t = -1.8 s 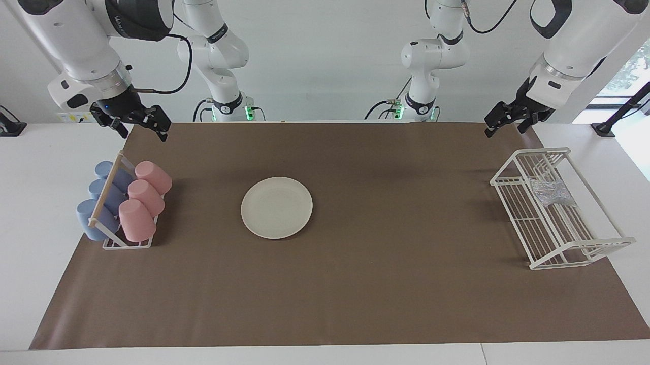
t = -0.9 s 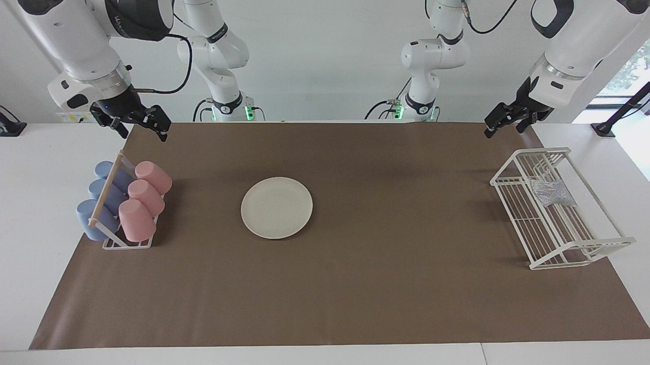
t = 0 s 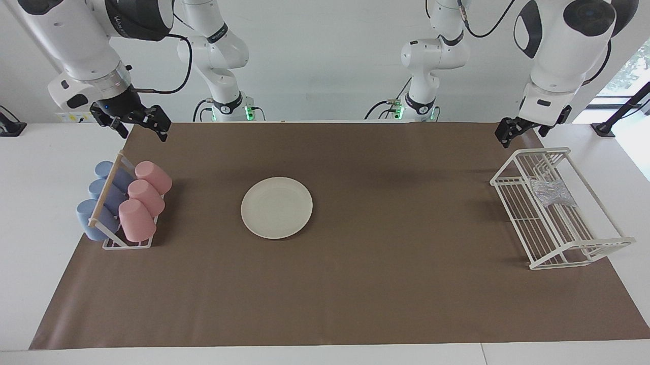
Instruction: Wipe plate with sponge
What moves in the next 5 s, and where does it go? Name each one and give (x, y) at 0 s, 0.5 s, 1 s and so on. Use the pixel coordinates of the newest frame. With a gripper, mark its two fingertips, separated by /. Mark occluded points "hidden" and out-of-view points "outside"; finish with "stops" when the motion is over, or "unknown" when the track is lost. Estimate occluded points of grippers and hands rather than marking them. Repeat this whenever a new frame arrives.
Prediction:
silver mesh sponge: (552, 193) (552, 193) (552, 193) (552, 193) (552, 193) (554, 192) (555, 192) (558, 191) (571, 184) (525, 175) (481, 168)
robot's left gripper: (508, 146)/(542, 135) (526, 177)/(564, 165) (526, 202)/(559, 188) (525, 201)/(556, 187) (524, 197)/(551, 183) (533, 194)/(547, 186) (540, 190)/(542, 189) (543, 189)/(545, 189) (555, 174)/(557, 174) (511, 164)/(513, 163) (490, 158)/(491, 158)
robot's right gripper: (127, 136)/(163, 139) (129, 136)/(165, 139) (134, 134)/(168, 141) (139, 129)/(165, 146) (154, 124)/(166, 148) (162, 122)/(167, 149) (166, 125)/(165, 153) (169, 127)/(165, 154) (182, 131)/(177, 158) (191, 132)/(185, 158) (204, 133)/(202, 159)

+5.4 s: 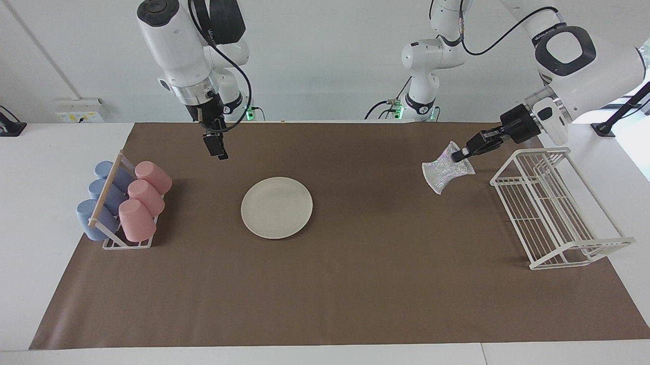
silver mesh sponge: (447, 168) (425, 163) (397, 156) (375, 149) (363, 146) (362, 145) (361, 144) (360, 143) (358, 143) (357, 144) (319, 171)
robot's left gripper: (457, 158)/(457, 158) (436, 154)/(436, 154) (408, 146)/(408, 147) (383, 139)/(383, 140) (376, 137)/(376, 138) (375, 135)/(375, 136) (375, 134)/(375, 135) (375, 133)/(375, 135) (374, 132)/(374, 133) (374, 127)/(374, 136) (380, 119)/(380, 142)
robot's right gripper: (224, 133)/(224, 158) (268, 145)/(270, 171) (305, 144)/(312, 169) (328, 135)/(336, 160) (353, 128)/(361, 151) (351, 129)/(358, 153) (353, 130)/(358, 153) (356, 132)/(360, 150) (359, 140)/(360, 145) (357, 143)/(357, 146) (317, 170)/(317, 173)

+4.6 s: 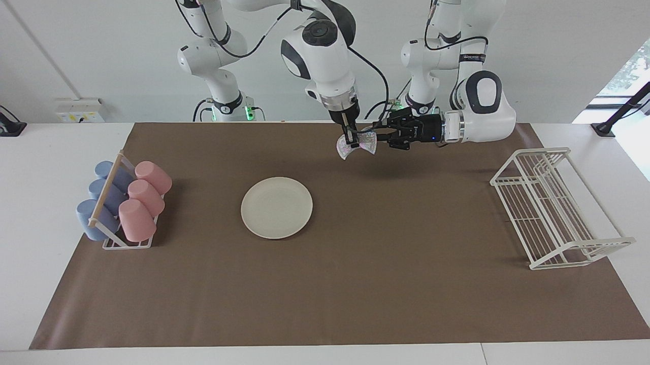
silver mesh sponge: (356, 144) (314, 174) (290, 183) (286, 195) (280, 204) (265, 210) (267, 214) (288, 209) (276, 213) (255, 221) (256, 221)
robot's left gripper: (375, 126)/(375, 137) (380, 120)/(380, 143) (391, 132)/(395, 153) (400, 138)/(412, 156) (411, 141)/(431, 154) (433, 136)/(459, 144) (466, 130)/(498, 132) (482, 127)/(513, 125) (483, 127)/(514, 125) (488, 127)/(518, 124) (489, 125)/(519, 122)
robot's right gripper: (355, 144)/(355, 147) (311, 173)/(311, 177) (283, 184)/(283, 187) (285, 201)/(285, 204) (278, 205)/(278, 208) (259, 211)/(258, 214) (268, 215)/(267, 218) (298, 204)/(297, 207) (288, 209)/(287, 211) (252, 221)/(251, 224) (257, 219)/(256, 222)

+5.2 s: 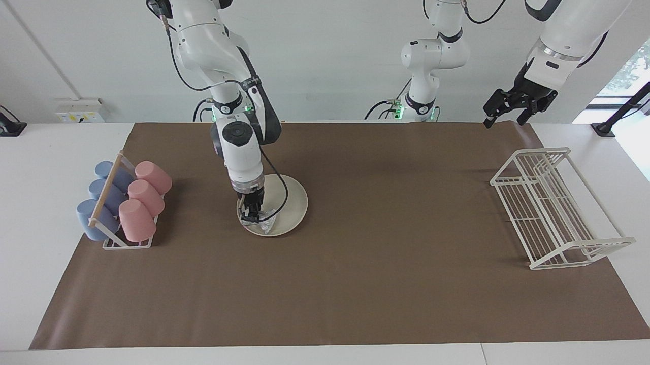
silver mesh sponge: (258, 220) (288, 207) (288, 203) (294, 181) (328, 159) (344, 150) (361, 153) (365, 158) (363, 167) stops
robot's left gripper: (489, 124)/(520, 122) (489, 124)/(520, 122) (490, 124)/(520, 122) (490, 124)/(520, 122) (477, 126)/(500, 129) (446, 137)/(456, 151) (422, 145)/(423, 161) (399, 143)/(398, 161) (385, 151)/(388, 170) (381, 159)/(384, 173) (378, 164)/(378, 166)
robot's right gripper: (269, 215)/(268, 218) (289, 207)/(288, 209) (284, 201)/(283, 204) (287, 181)/(286, 184) (326, 159)/(325, 162) (342, 150)/(342, 153) (359, 156)/(359, 158) (363, 162)/(363, 164) (361, 169)/(361, 172) stops

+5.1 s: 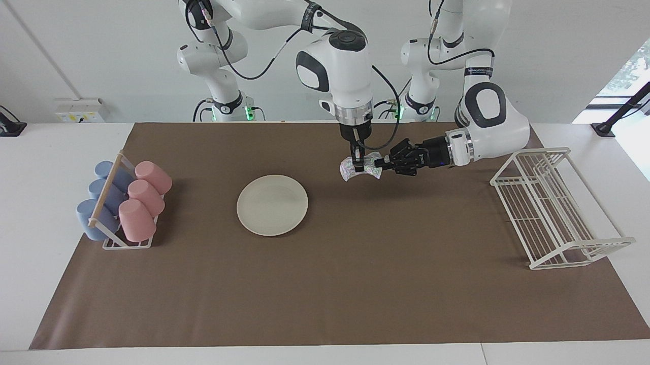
silver mesh sponge: (362, 166) (360, 166) (361, 165) (372, 166) (391, 163) (408, 159) (429, 155) (478, 146) (515, 144) (540, 160) (563, 184)
robot's left gripper: (378, 164)/(378, 165) (377, 163)/(377, 164) (378, 162)/(378, 163) (390, 165)/(390, 166) (406, 163)/(406, 163) (417, 154)/(418, 154) (444, 145)/(445, 145) (482, 138)/(484, 138) (507, 142)/(509, 141) (530, 164)/(531, 163) (550, 187)/(551, 187)
robot's right gripper: (360, 169)/(360, 171) (358, 169)/(358, 172) (316, 161)/(316, 182) (227, 152)/(228, 181) (147, 128)/(159, 153) (112, 128)/(140, 141) (129, 124)/(165, 125) (133, 116)/(171, 115) (134, 119)/(172, 117) (144, 120)/(182, 117) (130, 126)/(167, 125)

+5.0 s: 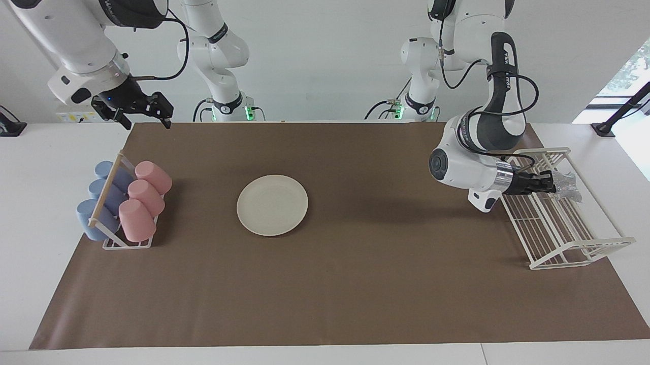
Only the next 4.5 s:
silver mesh sponge: (565, 186) (559, 198) stops
robot's left gripper: (552, 189)/(553, 188) (546, 200)/(547, 199) (545, 202)/(548, 201) (532, 206)/(557, 197) (524, 206)/(556, 195) (514, 198)/(550, 184) (509, 181)/(542, 167) (492, 154)/(522, 144) (484, 148)/(513, 144) (490, 122)/(519, 118)

